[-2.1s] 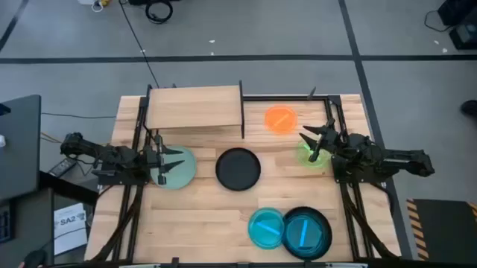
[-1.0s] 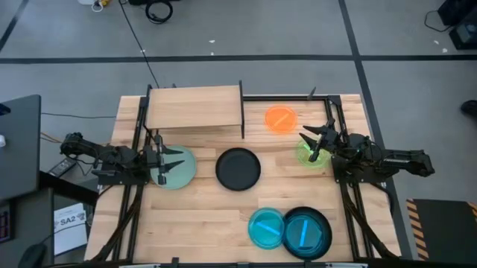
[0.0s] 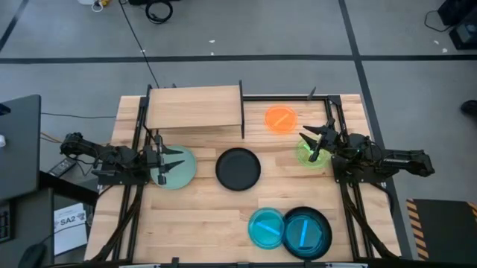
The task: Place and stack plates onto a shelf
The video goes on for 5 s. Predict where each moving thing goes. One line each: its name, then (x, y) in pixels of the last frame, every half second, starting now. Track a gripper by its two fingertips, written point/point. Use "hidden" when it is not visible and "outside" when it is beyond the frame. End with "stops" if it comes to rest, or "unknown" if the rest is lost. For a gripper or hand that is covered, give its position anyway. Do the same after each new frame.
robot's right gripper: (299, 133)/(303, 126) (303, 133)/(305, 126) (313, 134)/(311, 127) (287, 155)/(286, 148) (271, 188)/(271, 181) (268, 202)/(269, 196) (270, 213)/(271, 206) (273, 216)/(274, 209) (272, 214)/(273, 207) (275, 213)/(276, 206) (276, 214)/(277, 209)

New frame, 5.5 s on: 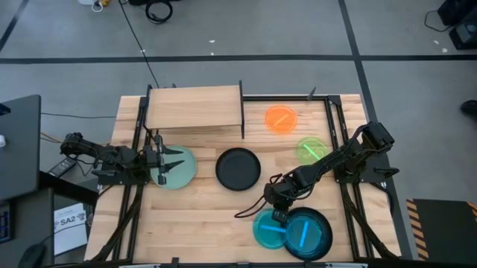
translucent blue plate: (271, 229) (269, 229) (242, 209) (221, 134) (210, 95) (209, 91) (212, 100) (215, 100) stops
robot's right gripper: (277, 212)/(277, 212) (271, 211)/(271, 211) (247, 193)/(247, 193) (222, 112)/(222, 112) (234, 70)/(234, 70) (222, 83)/(222, 83) (226, 92)/(226, 92) (229, 91)/(229, 91) (229, 90)/(230, 90) stops

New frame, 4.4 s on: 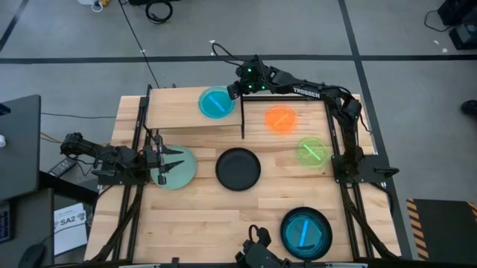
robot's left gripper: (183, 153)/(184, 160) (183, 153)/(184, 160) (183, 153)/(184, 160) (183, 153)/(184, 160) (185, 155)/(185, 163) (193, 168)/(193, 176) (183, 189)/(183, 196) (174, 187)/(174, 194) (172, 185)/(173, 192) stops
robot's right gripper: (229, 89)/(231, 89) (231, 88)/(232, 87) (230, 84)/(231, 84) (246, 86)/(248, 84) (259, 135)/(259, 133) (264, 160)/(264, 158) (265, 167)/(266, 164) stops

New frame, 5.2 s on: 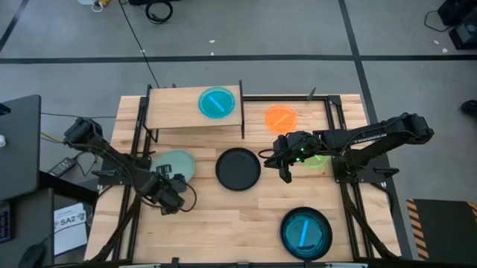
pale green plate: (172, 168) (184, 172) (193, 172) (189, 151) (176, 123) (167, 101) (164, 96) (168, 95) (170, 98) (171, 102) (171, 102)
robot's left gripper: (174, 190)/(174, 190) (180, 196)/(180, 196) (188, 197)/(188, 197) (184, 175)/(184, 175) (178, 145)/(178, 145) (173, 123)/(173, 123) (176, 117)/(176, 117) (176, 113)/(176, 113) (179, 119)/(179, 119) (181, 120)/(182, 120) (181, 119)/(182, 121)

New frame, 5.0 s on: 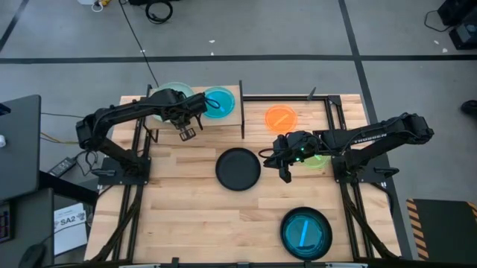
robot's left gripper: (181, 119)/(182, 121) (180, 117)/(183, 122) (179, 115)/(183, 123) (178, 114)/(182, 122) (179, 124)/(183, 131) (196, 152)/(199, 161) (207, 167)/(208, 177) (209, 170)/(211, 179) stops
robot's right gripper: (264, 166)/(264, 164) (264, 166)/(264, 164) (264, 166)/(264, 164) (264, 168)/(264, 162) (267, 171)/(266, 164) (291, 209)/(287, 202) (308, 220)/(307, 213) (314, 227)/(315, 220) (318, 227)/(320, 220) stops

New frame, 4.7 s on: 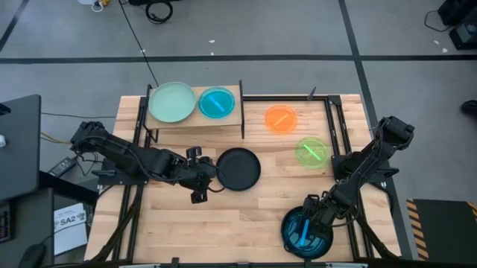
translucent blue plate: (305, 233) (305, 233) (310, 236) (305, 233) (293, 220) (268, 184) (236, 131) (218, 106) (215, 93) stops
robot's left gripper: (210, 170)/(212, 179) (210, 170)/(212, 179) (210, 170)/(212, 179) (210, 170)/(212, 180) (203, 181)/(203, 191) (195, 189)/(197, 198) (199, 195)/(200, 204) stops
robot's right gripper: (319, 227)/(321, 220) (320, 224)/(321, 222) (321, 223)/(321, 223) (321, 223)/(321, 223) (307, 207)/(307, 207) (283, 175)/(283, 175) (253, 124)/(253, 124) (228, 95)/(228, 95) (234, 91)/(234, 91) stops

